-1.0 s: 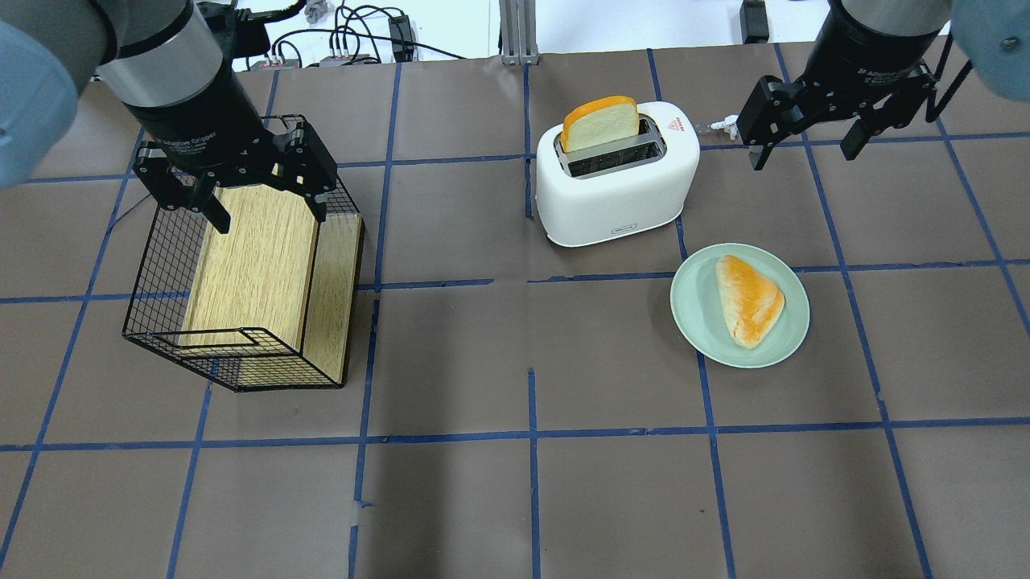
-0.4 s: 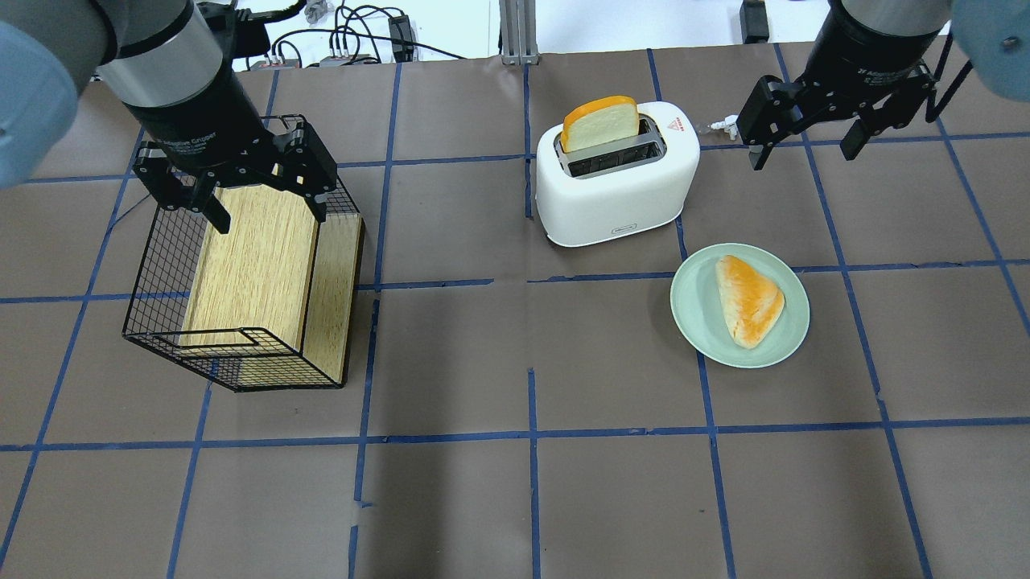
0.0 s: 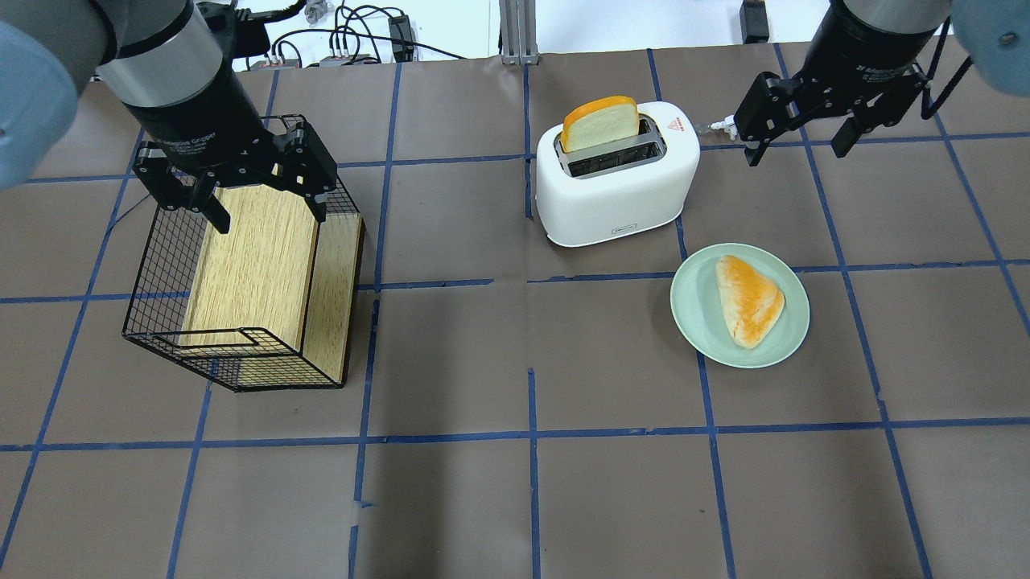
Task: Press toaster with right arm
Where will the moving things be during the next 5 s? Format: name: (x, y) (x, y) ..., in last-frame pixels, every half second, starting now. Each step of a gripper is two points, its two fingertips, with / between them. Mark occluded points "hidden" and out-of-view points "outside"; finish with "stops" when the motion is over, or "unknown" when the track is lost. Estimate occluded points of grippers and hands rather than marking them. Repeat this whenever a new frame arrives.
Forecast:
robot's right gripper: (754, 159)/(835, 152) (781, 131)/(816, 129) (760, 118)/(760, 118) (730, 103)/(731, 103) (715, 109)/(715, 109) (710, 119)/(710, 119) (703, 131)/(703, 131) (703, 139)/(703, 139) (701, 146)/(701, 146) (699, 150)/(700, 150) (698, 154)/(698, 154)

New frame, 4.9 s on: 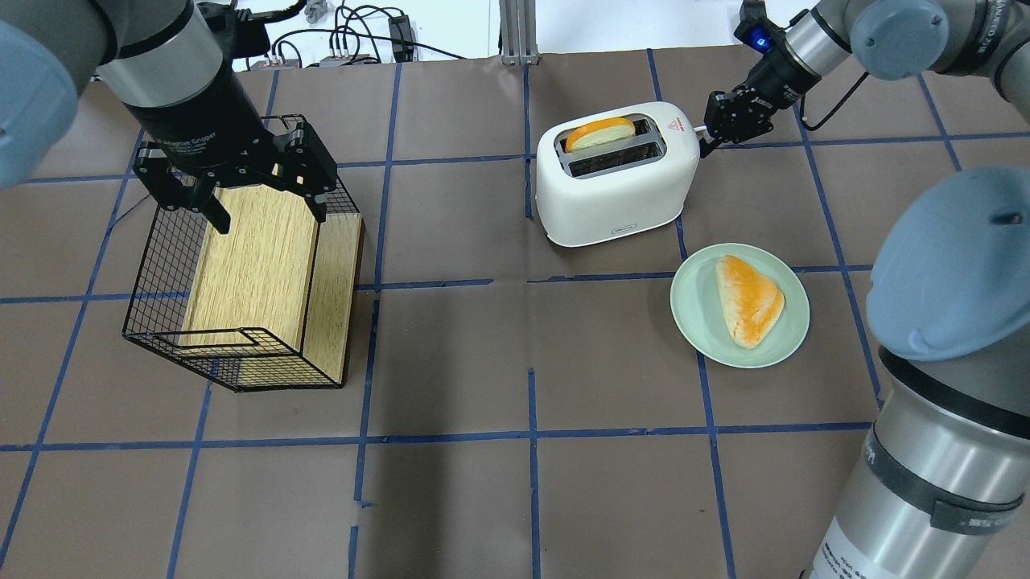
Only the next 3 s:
robot's right gripper: (698, 153)/(698, 153) (698, 154)/(698, 154) (718, 121)/(735, 122) (734, 82)/(793, 67) (729, 67)/(793, 49) (729, 92)/(806, 81) (736, 162)/(816, 151)

